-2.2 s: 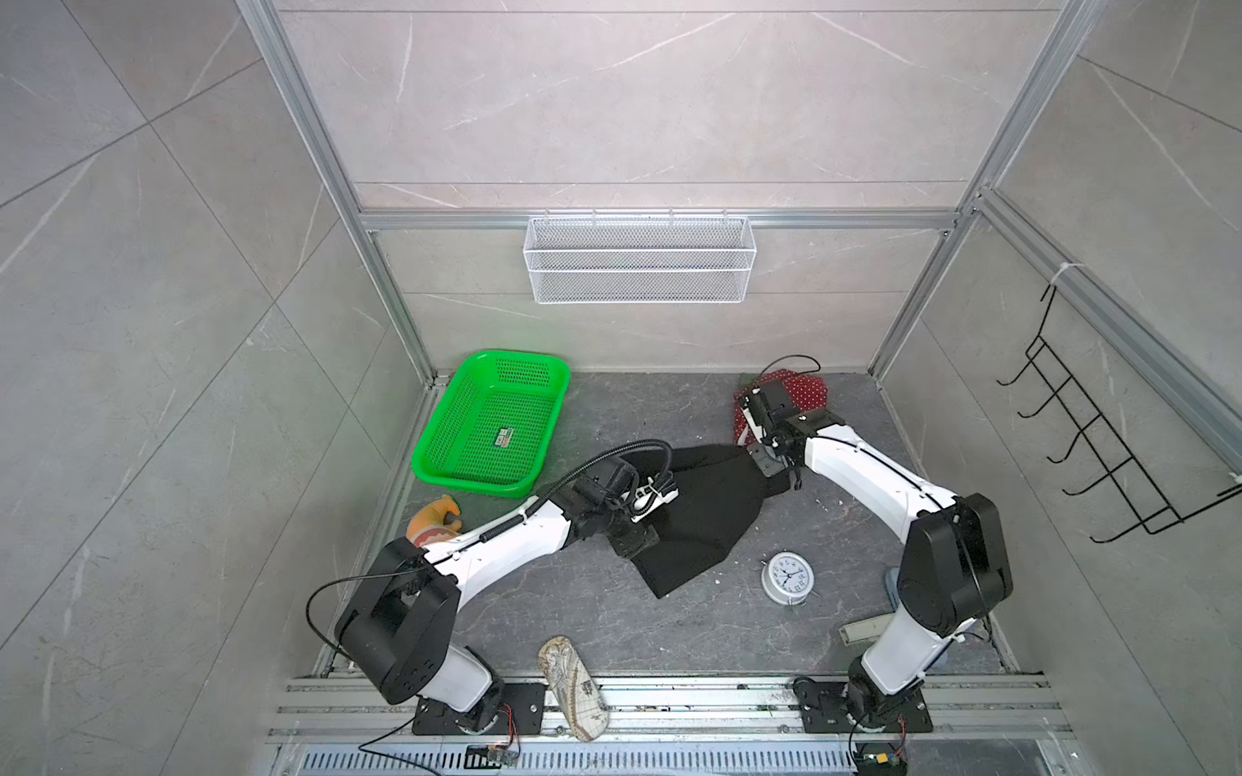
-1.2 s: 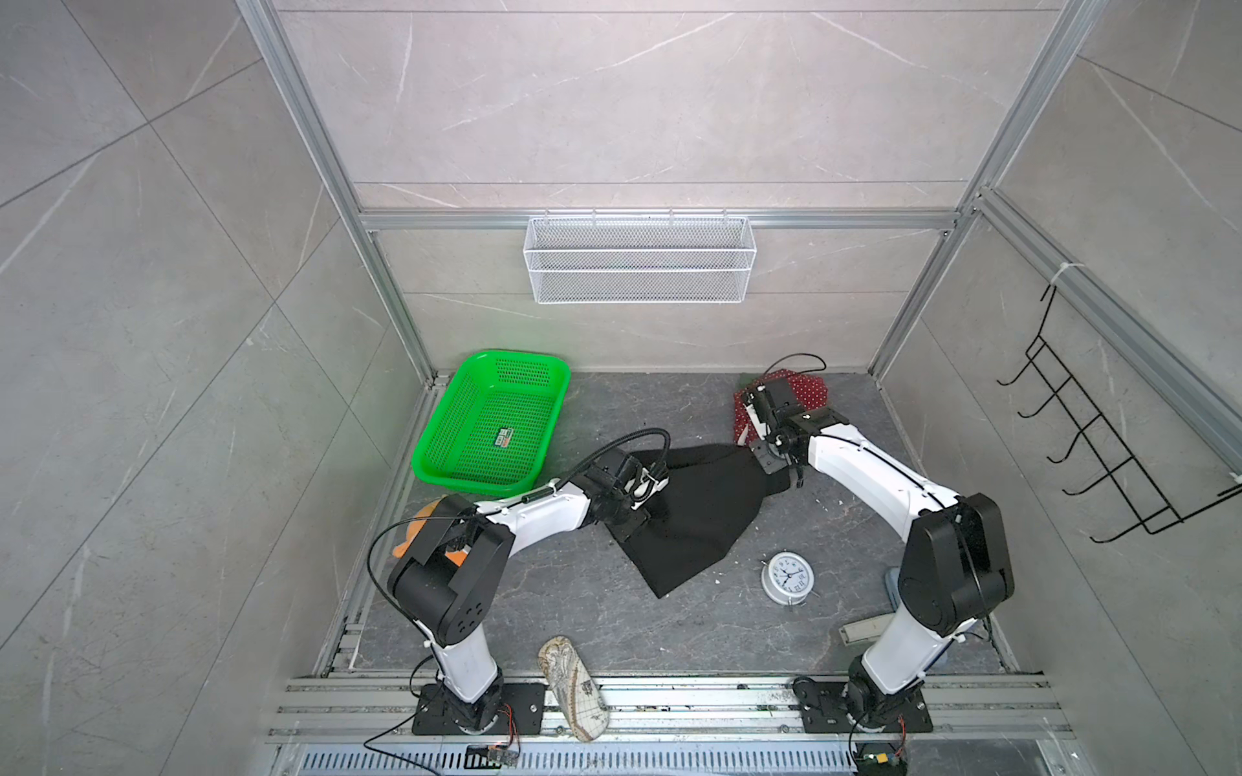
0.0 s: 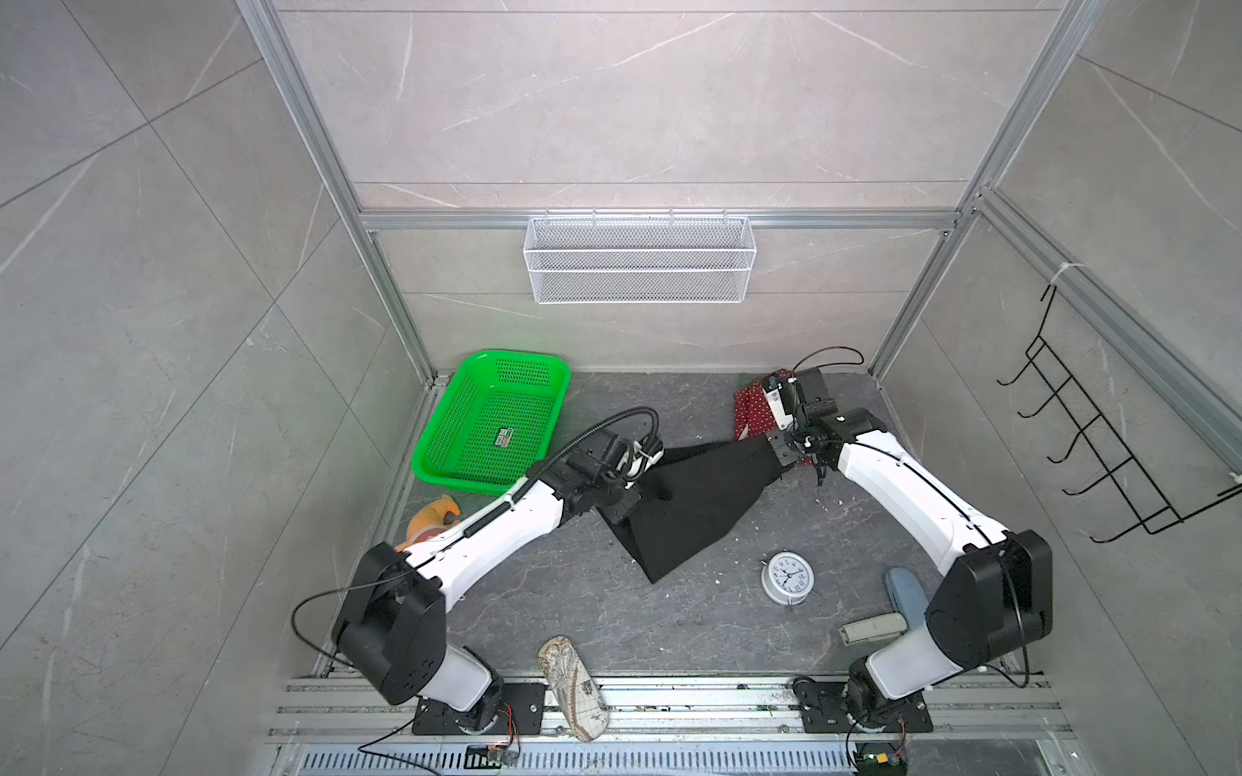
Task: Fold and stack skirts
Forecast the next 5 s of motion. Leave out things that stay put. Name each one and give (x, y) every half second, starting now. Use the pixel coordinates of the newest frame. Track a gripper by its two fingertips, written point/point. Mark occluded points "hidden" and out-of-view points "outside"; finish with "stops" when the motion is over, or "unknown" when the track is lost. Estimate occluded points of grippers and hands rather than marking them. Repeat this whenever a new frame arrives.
black skirt: (689, 499) (680, 442) (681, 425) (675, 415) (683, 367) (654, 443) (628, 506) (620, 508) (623, 498) stops
robot's left gripper: (630, 490)/(630, 491) (586, 388)/(586, 388) (575, 330)/(575, 330) (586, 308)/(586, 308) (595, 272)/(595, 272) (559, 388)/(559, 388) (531, 472)/(531, 472) (534, 456)/(534, 456) (552, 436)/(552, 436) (568, 438)/(568, 438) (556, 438)/(583, 445)
robot's right gripper: (790, 436)/(792, 435) (809, 409)/(812, 408) (812, 410)/(815, 408) (795, 388)/(797, 387) (791, 368)/(794, 367) (761, 468)/(763, 467) (728, 553)/(730, 552) (719, 518)/(722, 517) (722, 493)/(724, 492) (716, 482)/(718, 482) (710, 484)/(720, 481)

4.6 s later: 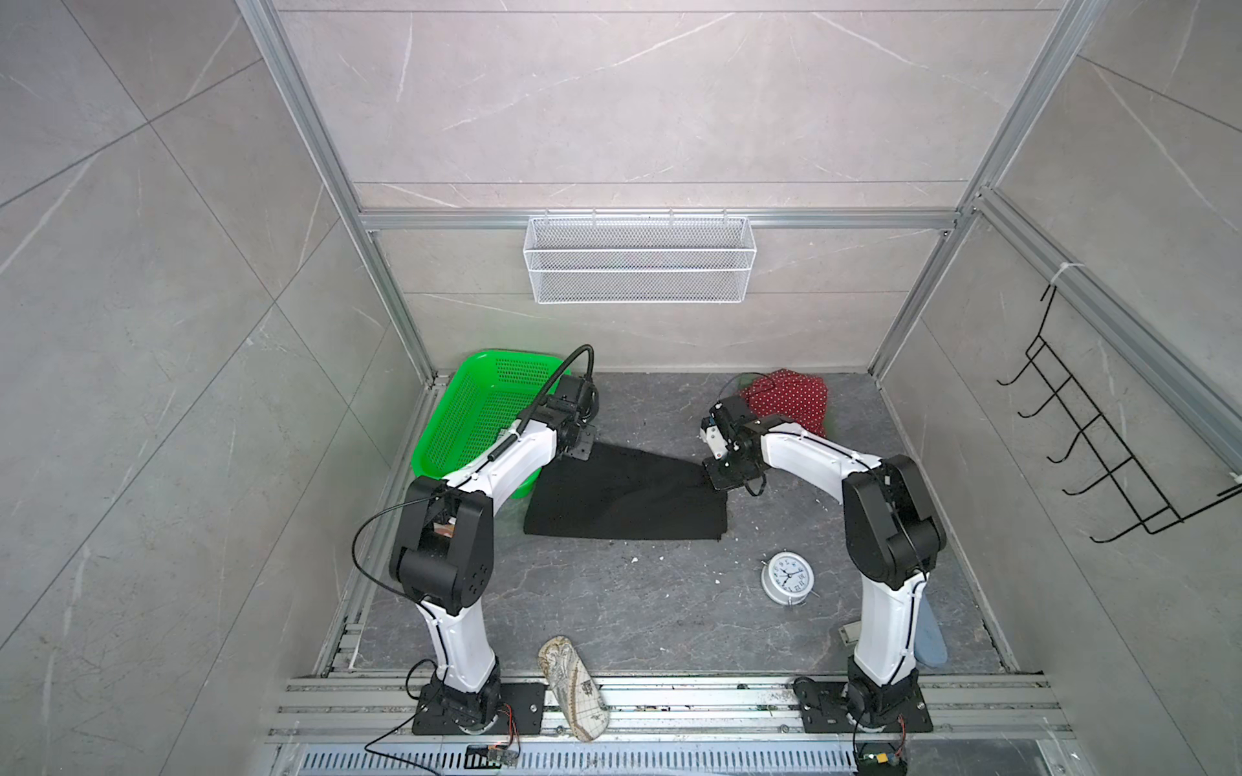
robot's left gripper: (569, 440)/(569, 440) (555, 437)/(587, 446) (592, 436)/(632, 460) (689, 486)/(706, 529) (703, 500)/(714, 540) (710, 512)/(715, 529) (712, 519)/(714, 525) (721, 505)/(723, 511) (722, 506)/(724, 512) (722, 507)/(725, 513) (695, 468)/(723, 497)
robot's right gripper: (716, 484)/(718, 483) (708, 483)/(722, 480) (708, 455)/(750, 450) (748, 442)/(781, 456) (748, 439)/(778, 453) (748, 444)/(777, 458) (742, 464)/(768, 479) (726, 472)/(756, 495) (721, 493)/(746, 515) (723, 502)/(726, 505) (726, 508)/(728, 510)

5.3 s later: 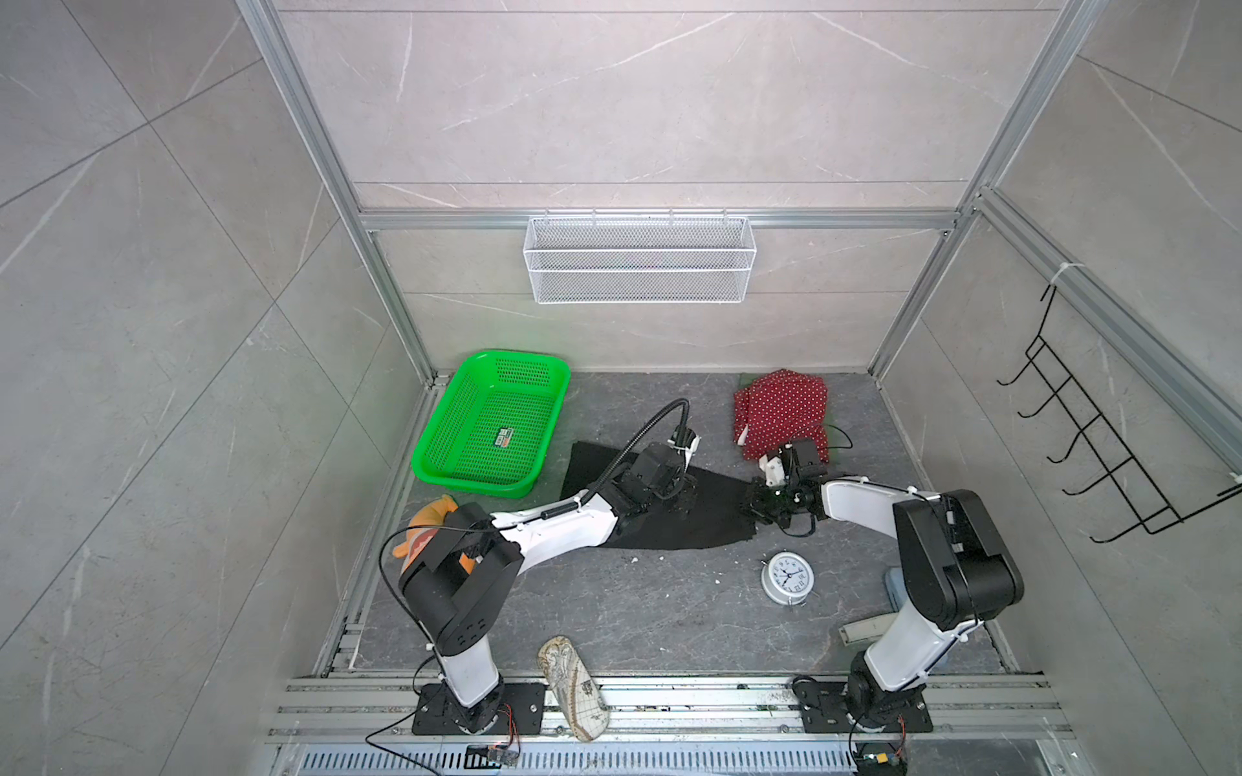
black skirt: (654, 499) (673, 502) (694, 506) (711, 507) (720, 508) (713, 508) (697, 506) (687, 506) stops
robot's left gripper: (686, 480)/(695, 484) (687, 513)/(687, 513) (715, 507)/(715, 507) (697, 482)/(697, 482) (646, 510)/(646, 510) (648, 518)/(648, 518) (653, 516)/(653, 516) (655, 516)/(655, 517) (653, 518)/(653, 518) (643, 503)/(643, 503) (648, 505)/(648, 505)
robot's right gripper: (736, 508)/(738, 509) (758, 511)/(760, 512) (773, 489)/(776, 490) (790, 488)/(794, 488) (796, 480)/(799, 481) (778, 482)/(781, 482) (719, 471)/(721, 472) (676, 480)/(679, 481) (663, 493)/(666, 494) (647, 489)/(669, 492) (672, 460)/(699, 462)

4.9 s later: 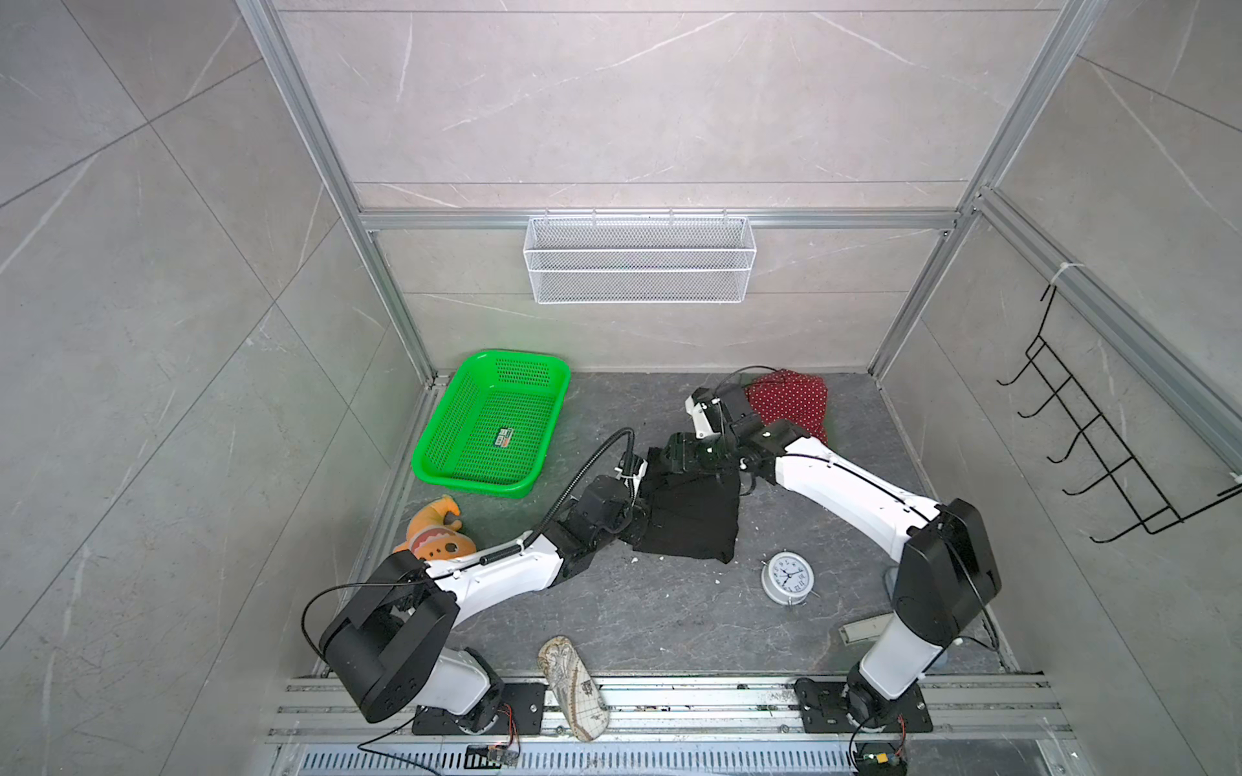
robot's left gripper: (642, 503)/(642, 503) (678, 513)/(678, 513) (680, 522)/(680, 522) (675, 530)/(675, 530) (681, 514)/(681, 514) (678, 476)/(678, 476) (677, 483)/(677, 483) (671, 485)/(671, 485) (663, 472)/(678, 478) (661, 502)/(674, 506) (662, 509)/(674, 511)
robot's right gripper: (662, 458)/(689, 460) (679, 499)/(696, 499) (672, 472)/(682, 474) (675, 476)/(684, 478) (682, 453)/(695, 455) (717, 510)/(723, 511) (714, 550)/(715, 550) (709, 550)/(724, 551) (721, 503)/(747, 509) (726, 514)/(755, 525) (718, 511)/(743, 522)

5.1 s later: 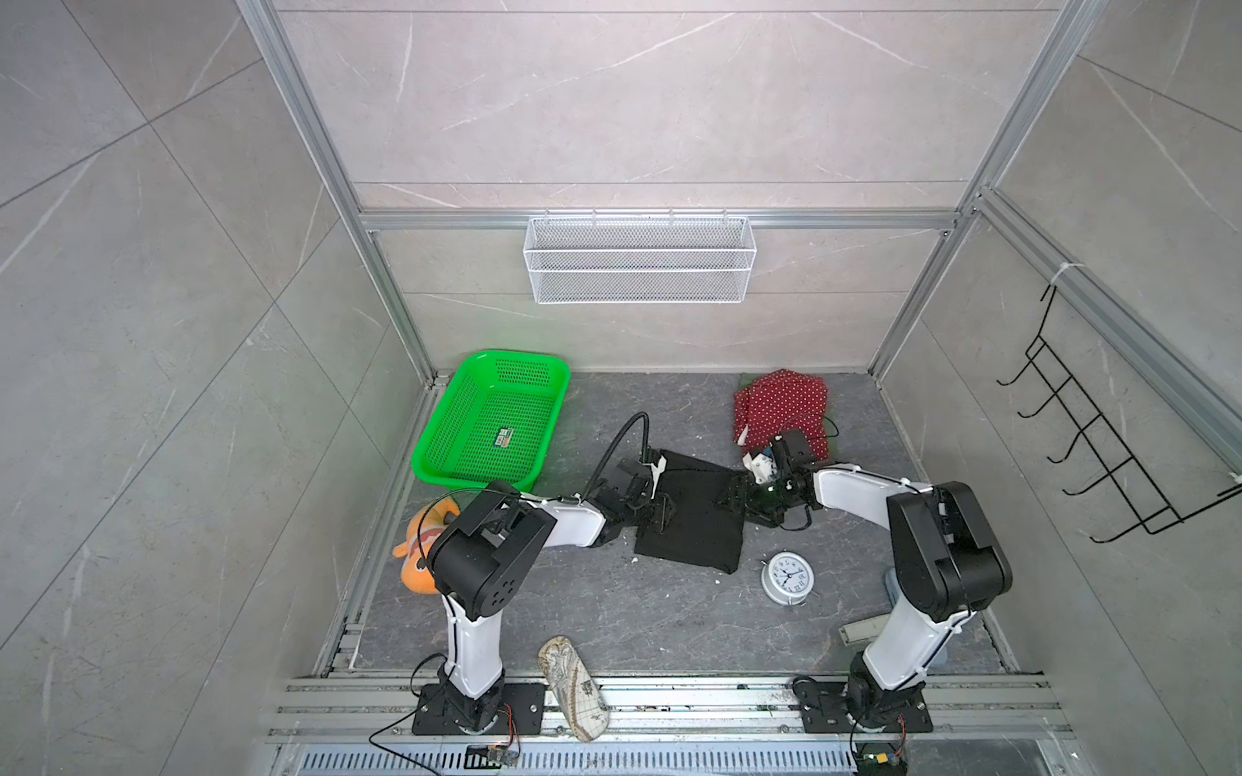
black skirt: (691, 512) (692, 508) (692, 504) (693, 501) (698, 483) (702, 466) (732, 411) (763, 404) (776, 404) stops
robot's left gripper: (664, 508)/(675, 509) (669, 500)/(679, 502) (668, 500)/(678, 501) (668, 500)/(678, 501) (668, 500)/(678, 501) (644, 493)/(656, 494) (639, 502)/(652, 503) stops
robot's right gripper: (716, 506)/(740, 517) (710, 487)/(734, 497) (715, 486)/(736, 498) (691, 488)/(707, 496) (696, 491)/(698, 493) (705, 451)/(709, 452) (729, 397)/(733, 398) (761, 386)/(765, 387) (781, 384)/(784, 385) (786, 399)/(790, 400) (791, 405)/(811, 411)

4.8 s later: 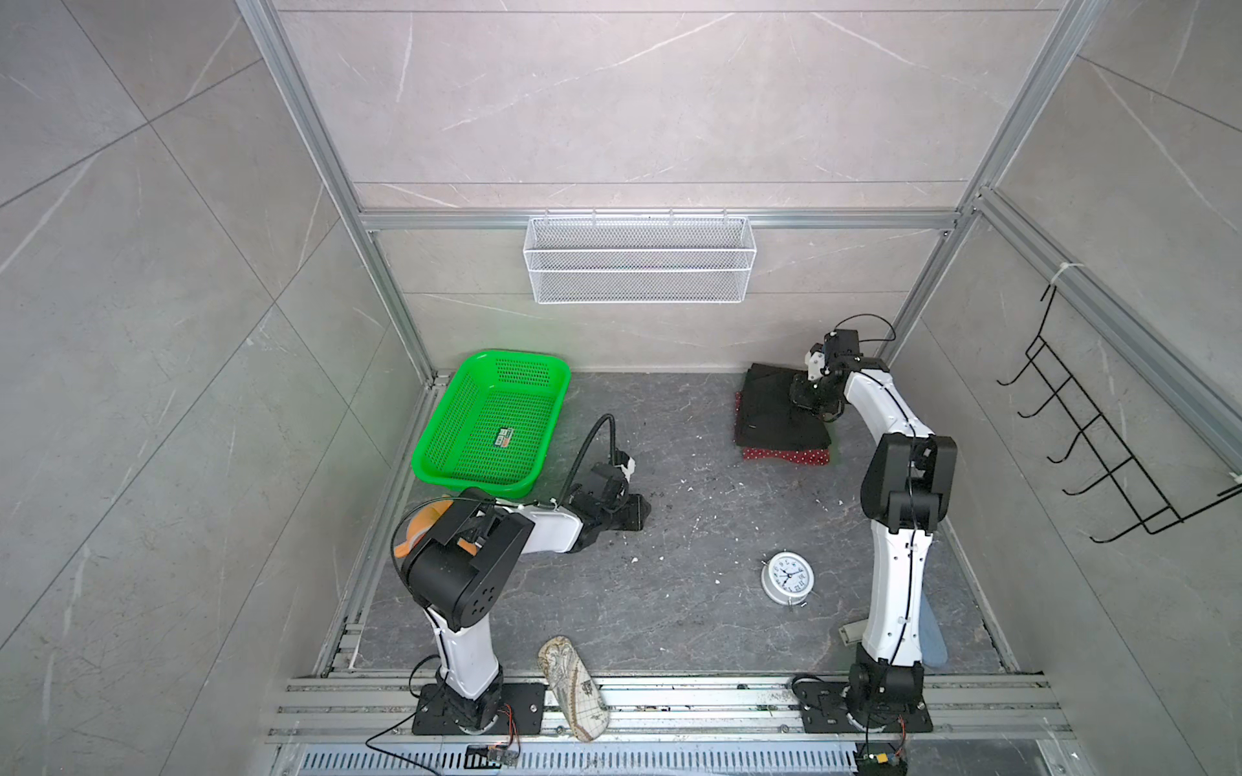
robot's left gripper: (637, 510)/(650, 510) (640, 508)/(653, 508) (644, 505)/(657, 506) (646, 501)/(662, 503) (663, 495)/(681, 501) (720, 460)/(739, 472) (766, 433)/(784, 446) (762, 434)/(780, 443) (755, 439)/(773, 447) (747, 452)/(765, 461) (744, 441)/(762, 451)
robot's right gripper: (791, 403)/(796, 404) (791, 403)/(826, 413) (793, 375)/(832, 388) (777, 403)/(808, 422) (782, 396)/(812, 414) (793, 380)/(824, 398) (793, 373)/(823, 391) (794, 371)/(822, 390) (789, 366)/(815, 385) (790, 376)/(814, 395) (782, 421)/(807, 442)

